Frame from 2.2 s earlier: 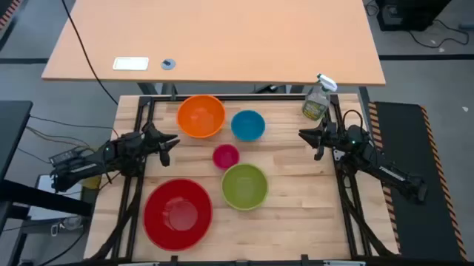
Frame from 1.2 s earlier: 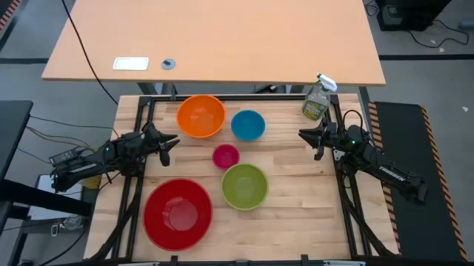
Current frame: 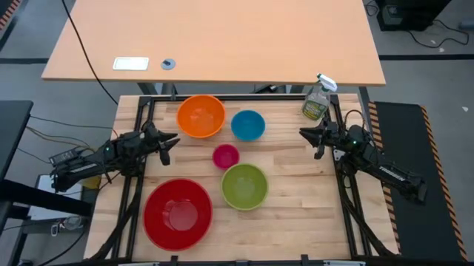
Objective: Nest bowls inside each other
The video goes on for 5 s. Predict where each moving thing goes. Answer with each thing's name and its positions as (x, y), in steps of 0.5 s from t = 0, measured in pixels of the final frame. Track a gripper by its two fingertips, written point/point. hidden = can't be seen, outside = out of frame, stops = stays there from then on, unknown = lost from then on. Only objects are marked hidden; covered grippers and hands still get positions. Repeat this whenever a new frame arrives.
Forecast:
robot's left gripper: (178, 135)/(180, 139) (171, 121)/(171, 123) (167, 117)/(166, 118) (179, 129)/(180, 130) (182, 121)/(185, 123) (181, 122)/(185, 123) (166, 124)/(172, 124) (166, 123)/(175, 121) (166, 122)/(175, 120) (161, 125)/(171, 123) (163, 126)/(172, 124)
robot's right gripper: (299, 131)/(300, 128) (322, 103)/(321, 103) (311, 102)/(310, 103) (290, 93)/(290, 94) (252, 98)/(253, 98) (236, 99)/(238, 97) (228, 108)/(234, 104) (227, 106)/(233, 102) (218, 106)/(224, 102) (220, 111)/(225, 107) (222, 110)/(222, 109)

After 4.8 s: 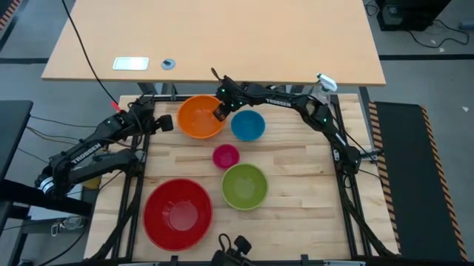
orange bowl: (201, 117) (206, 123) (200, 124) (194, 124) (191, 155) (185, 184) (172, 203) (178, 212) (182, 211) (185, 208) (188, 201)
large red bowl: (178, 214) (178, 214) (178, 214) (178, 214) (178, 214) (178, 214) (178, 214) (178, 215) (182, 216) (185, 214) (188, 206)
robot's left gripper: (162, 125)/(171, 123) (163, 126)/(172, 125) (162, 116)/(170, 117) (154, 115)/(163, 118) (162, 128)/(167, 131) (145, 126)/(149, 132) (151, 122)/(154, 128) (154, 123)/(157, 128) (156, 131)/(159, 137) (189, 110)/(192, 117) (218, 114)/(218, 123)
robot's right gripper: (220, 111)/(223, 108) (221, 109)/(222, 109) (218, 109)/(218, 109) (206, 106)/(206, 106) (203, 129)/(204, 128) (193, 160)/(193, 159) (184, 175)/(185, 175) (192, 186)/(193, 185) (191, 188)/(191, 187) (197, 181)/(198, 180) (202, 174)/(202, 173)

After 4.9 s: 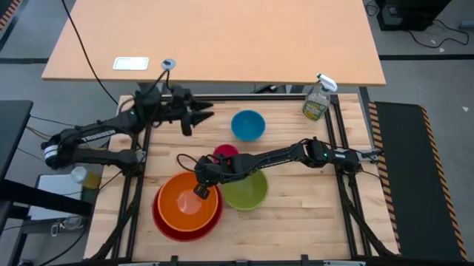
orange bowl: (188, 202) (189, 199) (187, 198) (185, 207) (183, 213) stops
large red bowl: (187, 207) (189, 203) (187, 202) (184, 210) (181, 214) stops
robot's left gripper: (213, 106)/(213, 114) (216, 142)/(215, 153) (195, 148)/(193, 160) (184, 149)/(182, 160) (181, 158)/(180, 169) (177, 162)/(178, 172) (170, 160)/(173, 168) stops
robot's right gripper: (201, 176)/(202, 175) (201, 176)/(203, 174) (200, 183)/(204, 176) (198, 189)/(201, 182) (204, 182)/(208, 175) (231, 177)/(232, 168) (240, 165)/(241, 157) (243, 163)/(244, 156) (257, 165)/(260, 159) (254, 174)/(257, 168) (256, 172)/(257, 170)

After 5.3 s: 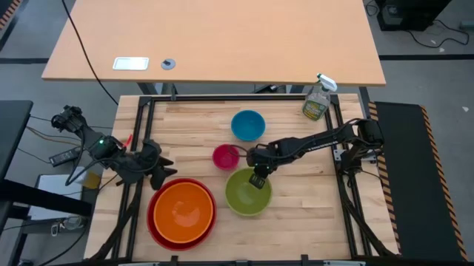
green bowl: (248, 191) (234, 188) (203, 192) (186, 209) stops
robot's left gripper: (173, 163)/(177, 171) (174, 162)/(177, 171) (175, 160)/(176, 169) (171, 157)/(171, 166) (170, 157)/(171, 166) (170, 157)/(171, 166) (172, 162)/(173, 171) (181, 182)/(183, 194) (188, 182)/(190, 193) (185, 181)/(187, 193) (183, 172)/(187, 182)
robot's right gripper: (257, 173)/(257, 173) (244, 170)/(244, 169) (216, 171)/(217, 171) (189, 190)/(189, 189) (192, 194)/(193, 192) (191, 194)/(194, 185) (212, 170)/(216, 160) (225, 157)/(228, 147) (226, 150)/(230, 140) (235, 146)/(238, 137) (251, 127)/(257, 121)

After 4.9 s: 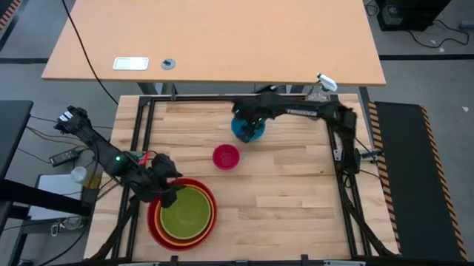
blue bowl: (248, 126) (248, 126) (248, 126) (250, 129) (247, 126) (229, 144) (210, 177) (192, 207) (186, 211) (191, 210) (191, 210)
robot's left gripper: (183, 175)/(186, 186) (186, 163)/(191, 171) (186, 162)/(191, 170) (187, 162)/(192, 171) (182, 159)/(186, 167) (170, 150)/(174, 158) (169, 145)/(173, 153) stops
robot's right gripper: (246, 133)/(252, 126) (258, 119)/(265, 115) (258, 123)/(263, 120) (261, 123)/(261, 123) (256, 120)/(256, 119) (237, 133)/(238, 132) (220, 164)/(220, 163) (202, 191)/(202, 191) (191, 196)/(192, 196) (196, 195)/(198, 192) (202, 194)/(206, 187)

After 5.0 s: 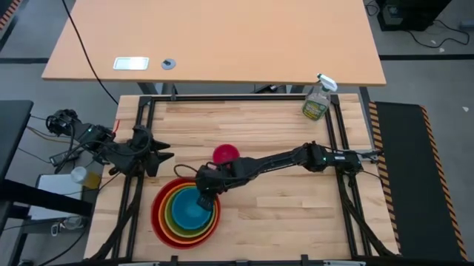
small pink bowl: (226, 157) (226, 157) (226, 157) (226, 157) (227, 158) (218, 165) (201, 175) (195, 192) (192, 211) (192, 210) (194, 208)
robot's right gripper: (202, 194)/(206, 187) (225, 171)/(229, 163) (230, 147)/(235, 140) (234, 154)/(237, 146) (233, 151)/(234, 149) (228, 146)/(228, 146) (205, 156)/(205, 156) (190, 187)/(190, 187) (193, 198)/(193, 197) (192, 200)/(194, 191) (208, 178)/(211, 169)

